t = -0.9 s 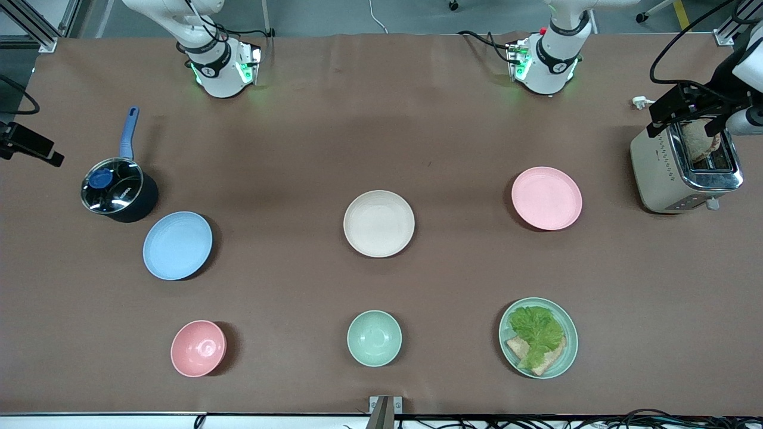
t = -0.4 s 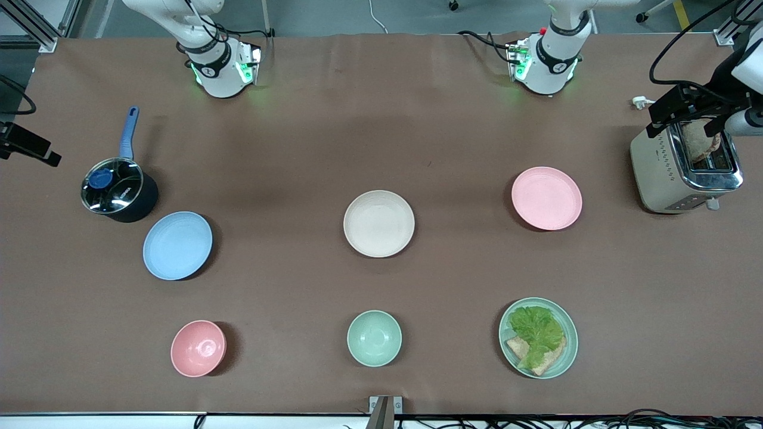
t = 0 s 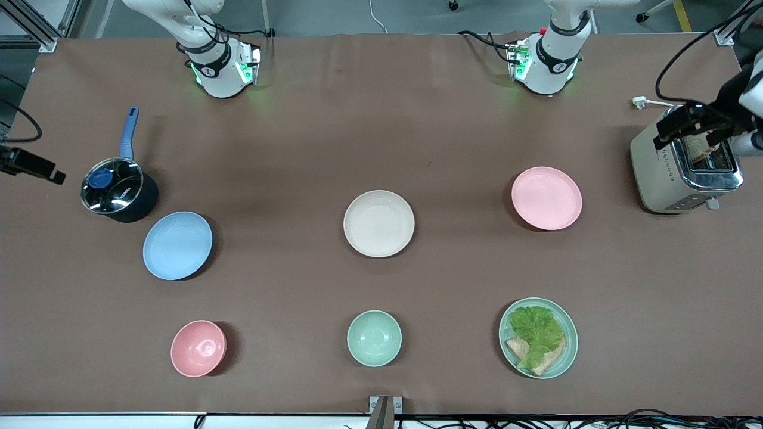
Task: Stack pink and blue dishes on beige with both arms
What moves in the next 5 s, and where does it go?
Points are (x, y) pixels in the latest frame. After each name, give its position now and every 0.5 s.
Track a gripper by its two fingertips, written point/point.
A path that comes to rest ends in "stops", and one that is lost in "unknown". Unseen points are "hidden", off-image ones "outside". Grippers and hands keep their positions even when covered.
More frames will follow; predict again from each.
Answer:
pink plate: (546, 198) (546, 198) (546, 198) (546, 198) (543, 201) (539, 205) (504, 211) (453, 218) (403, 225) (381, 225) (379, 224)
blue plate: (178, 245) (178, 245) (178, 245) (178, 245) (176, 245) (175, 245) (187, 240) (205, 231) (224, 223) (258, 219) (306, 223)
robot's left gripper: (658, 145)/(707, 142) (628, 182)/(666, 180) (598, 190)/(627, 191) (574, 200)/(596, 199) (564, 205)/(574, 204) (570, 204)/(573, 204) (545, 208)/(547, 208) (456, 214)/(457, 214) (418, 217)/(420, 217) (408, 214)/(412, 213) (410, 218)/(435, 212)
robot's right gripper: (19, 170)/(62, 178) (62, 219)/(93, 224) (118, 240)/(142, 240) (140, 242)/(158, 241) (150, 239)/(161, 239) (152, 241)/(154, 241) (121, 234)/(123, 234) (106, 211)/(108, 211) (168, 202)/(171, 203) (222, 207)/(224, 207) (269, 208)/(271, 209)

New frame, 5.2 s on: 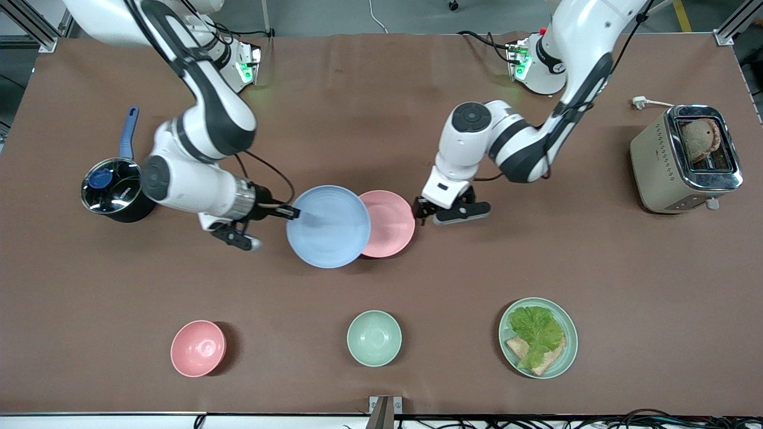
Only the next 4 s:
blue plate: (329, 226) (370, 219) (375, 217) stops
robot's left gripper: (424, 224)/(456, 217) (481, 237)/(517, 233) (557, 216)/(600, 215) (655, 165)/(707, 165) (678, 136)/(735, 135) (675, 127)/(731, 125) stops
robot's right gripper: (296, 212)/(298, 213) (338, 206)/(340, 206) (345, 203)/(347, 204) (339, 204)/(354, 209) (251, 198)/(284, 208) (84, 184)/(124, 195) (0, 155)/(47, 164) (1, 158)/(50, 165) (4, 155)/(54, 160)

